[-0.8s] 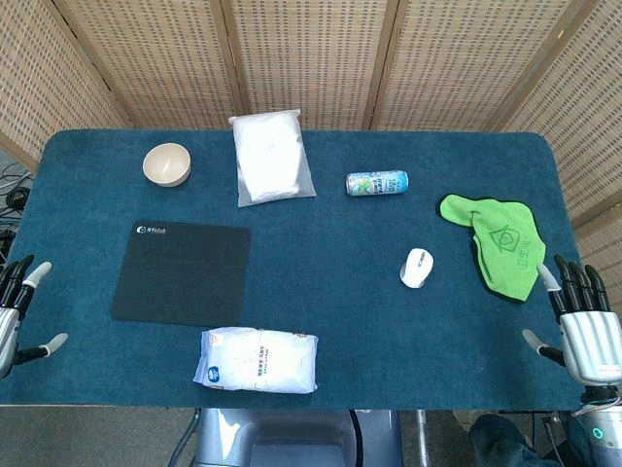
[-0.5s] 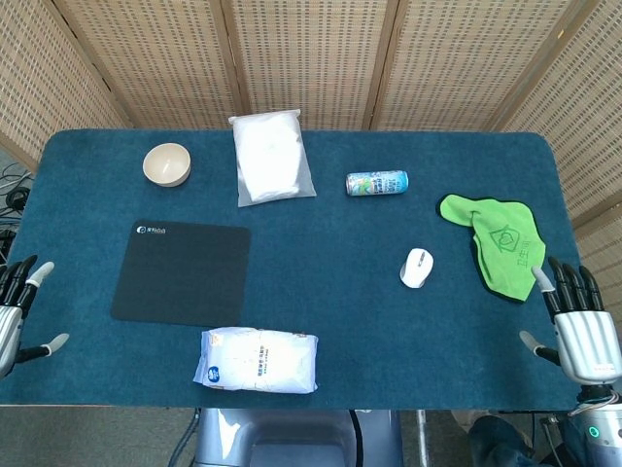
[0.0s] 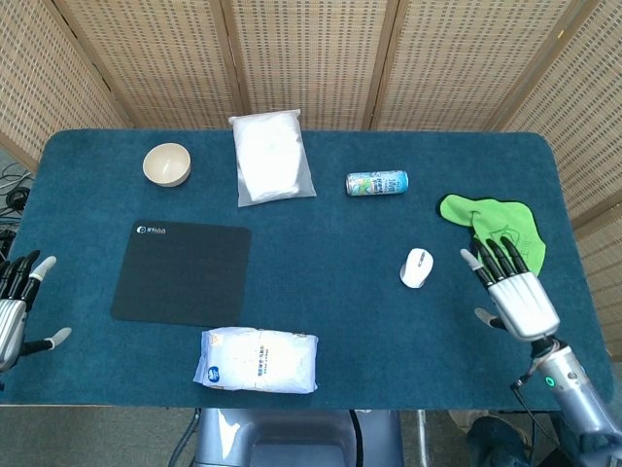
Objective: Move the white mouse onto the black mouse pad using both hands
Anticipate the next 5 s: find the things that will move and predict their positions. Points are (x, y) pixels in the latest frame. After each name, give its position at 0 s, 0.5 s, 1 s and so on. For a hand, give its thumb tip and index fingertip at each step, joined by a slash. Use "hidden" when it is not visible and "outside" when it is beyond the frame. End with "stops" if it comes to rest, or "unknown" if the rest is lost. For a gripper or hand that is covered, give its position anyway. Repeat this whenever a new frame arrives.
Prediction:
white computer mouse: (417, 268) (417, 268) (417, 268) (417, 270) (380, 272) (314, 287) (285, 295) stops
left robot hand: (70, 330)/(54, 258) (69, 322)/(52, 252) (67, 318)/(50, 248) (66, 317)/(50, 247) (65, 315)/(49, 245) (61, 314)/(42, 243) (57, 313)/(37, 241) (58, 312)/(37, 240) (79, 309)/(69, 237) (149, 304)/(182, 254) (233, 306)/(285, 294)
right robot hand: (476, 310)/(462, 251) (446, 293)/(419, 251) (429, 286)/(398, 255) (425, 285)/(398, 260) (384, 283)/(362, 264) (313, 297)/(293, 285) (281, 307)/(255, 295) (292, 297)/(259, 277) (387, 263)/(357, 223) (501, 292)/(505, 228) (511, 320)/(526, 254)

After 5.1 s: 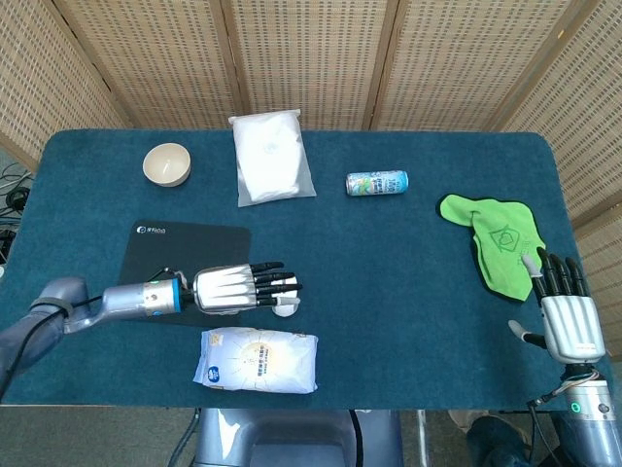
white computer mouse: (284, 294) (284, 294) (284, 294) (280, 291) (250, 275) (200, 270) (178, 274) (180, 279) stops
left robot hand: (249, 306)/(298, 301) (280, 304)/(319, 301) (287, 305)/(323, 304) (284, 303)/(305, 302) (252, 291)/(272, 289) (203, 288)/(224, 283) (182, 291)/(203, 286) (185, 295)/(205, 291) (184, 286)/(217, 274) (153, 237)/(179, 194) (117, 267)/(109, 198)
right robot hand: (510, 322)/(524, 256) (524, 317)/(543, 251) (530, 315)/(551, 249) (533, 314)/(556, 248) (531, 316)/(552, 249) (522, 318)/(539, 253) (518, 318)/(534, 254) (520, 318)/(537, 253) (520, 320)/(537, 254) (517, 323)/(532, 258) (512, 327)/(525, 261)

